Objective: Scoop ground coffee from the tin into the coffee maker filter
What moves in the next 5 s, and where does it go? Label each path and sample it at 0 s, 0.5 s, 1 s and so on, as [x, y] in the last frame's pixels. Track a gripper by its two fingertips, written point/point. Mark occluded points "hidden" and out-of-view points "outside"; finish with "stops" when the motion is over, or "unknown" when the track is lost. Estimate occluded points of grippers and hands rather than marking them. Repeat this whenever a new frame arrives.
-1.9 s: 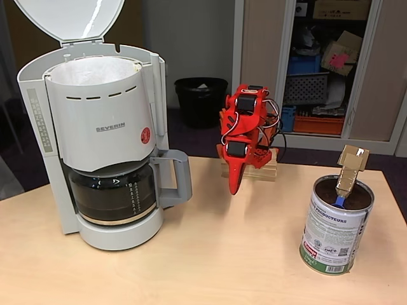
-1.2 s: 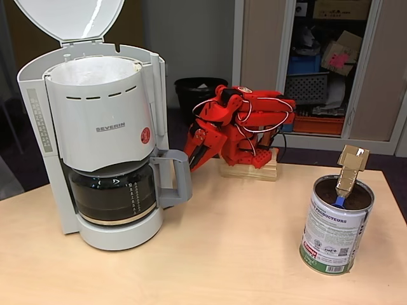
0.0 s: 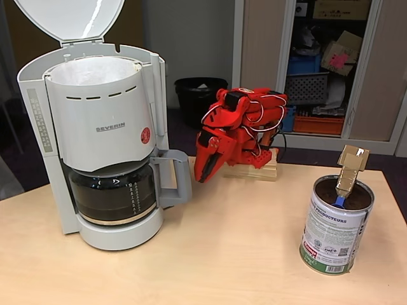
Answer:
blue scoop with cardboard handle: [346, 182] [346, 182] [346, 182] [346, 182] [346, 182] [346, 182] [346, 182] [346, 182] [346, 182] [344, 184] [335, 179]
gripper: [202, 181]/[202, 181] [243, 195]/[243, 195] [272, 190]/[272, 190] [295, 163]/[295, 156] [297, 158]/[298, 152] [311, 158]/[311, 158] [330, 153]/[335, 150] [342, 153]/[350, 151] [358, 154]/[363, 152] [357, 154]/[357, 154] [342, 150]/[342, 150]

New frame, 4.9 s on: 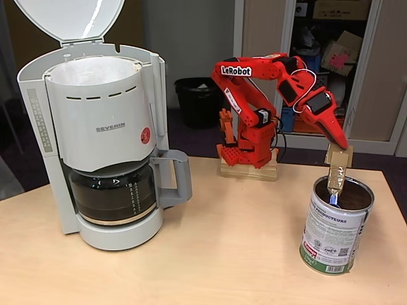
gripper: [346, 149]/[346, 149] [322, 153]/[322, 153] [318, 157]/[318, 157] [322, 158]/[322, 158] [323, 159]/[323, 159] [324, 160]/[326, 159] [325, 163]/[330, 162] [326, 170]/[331, 168] [326, 177]/[332, 176] [327, 180]/[330, 179] [336, 172]/[337, 172]

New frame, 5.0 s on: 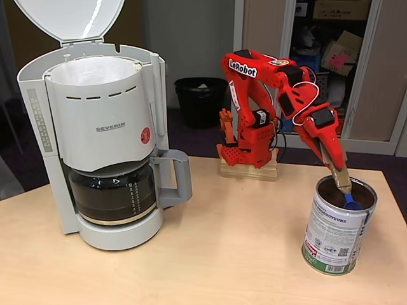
blue scoop with cardboard handle: [341, 175] [333, 168] [327, 164] [334, 170] [344, 178] [350, 181] [356, 182] [359, 177] [346, 161] [342, 158] [347, 167]
gripper: [336, 172]/[337, 172] [339, 157]/[339, 157] [324, 155]/[325, 155] [334, 163]/[335, 163] [349, 172]/[350, 173] [353, 174]/[353, 175] [357, 174]/[358, 174] [363, 170]/[364, 170] [348, 154]/[349, 154] [344, 147]/[345, 147] [345, 161]/[345, 161]

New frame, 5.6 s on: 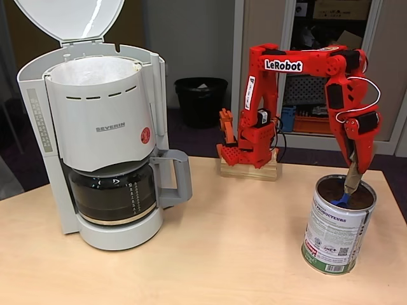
blue scoop with cardboard handle: [352, 178] [355, 179] [357, 180] [356, 181] [353, 181] [357, 182] [361, 182] [350, 157] [355, 144] [358, 113] [295, 60]
gripper: [355, 172]/[356, 172] [359, 170]/[360, 170] [369, 175]/[370, 176] [352, 157]/[352, 157] [355, 180]/[355, 180] [361, 182]/[361, 182] [366, 178]/[367, 178] [355, 148]/[355, 148] [364, 141]/[365, 141] [388, 109]/[388, 109] [306, 57]/[307, 55]

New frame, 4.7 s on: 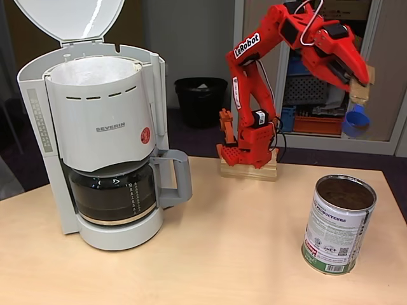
blue scoop with cardboard handle: [359, 100] [257, 41] [173, 17] [131, 50] [121, 40] [130, 36] [112, 29] [112, 17] [162, 10] [247, 51] [290, 84]
gripper: [365, 90]/[365, 89] [272, 34]/[272, 33] [189, 16]/[188, 15] [143, 43]/[142, 42] [128, 31]/[127, 30] [135, 18]/[135, 18] [117, 7]/[117, 8] outside outside [257, 46]/[257, 45] [297, 82]/[296, 82]

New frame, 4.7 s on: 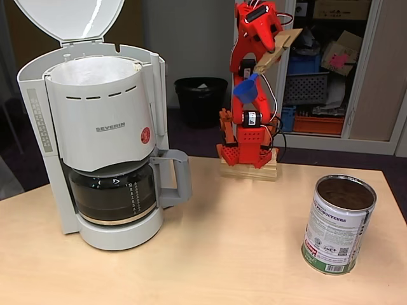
blue scoop with cardboard handle: [267, 64] [305, 98] [333, 122] [355, 144] [351, 156] [346, 169] [343, 177] stops
gripper: [277, 62]/[277, 61] [313, 95]/[313, 95] [343, 127]/[343, 127] [364, 134]/[364, 134] [356, 162]/[356, 162] [349, 171]/[348, 171] [345, 166]/[343, 168] [316, 170]/[314, 169] [272, 183]/[272, 183] [242, 194]/[242, 194] [237, 193]/[237, 193]

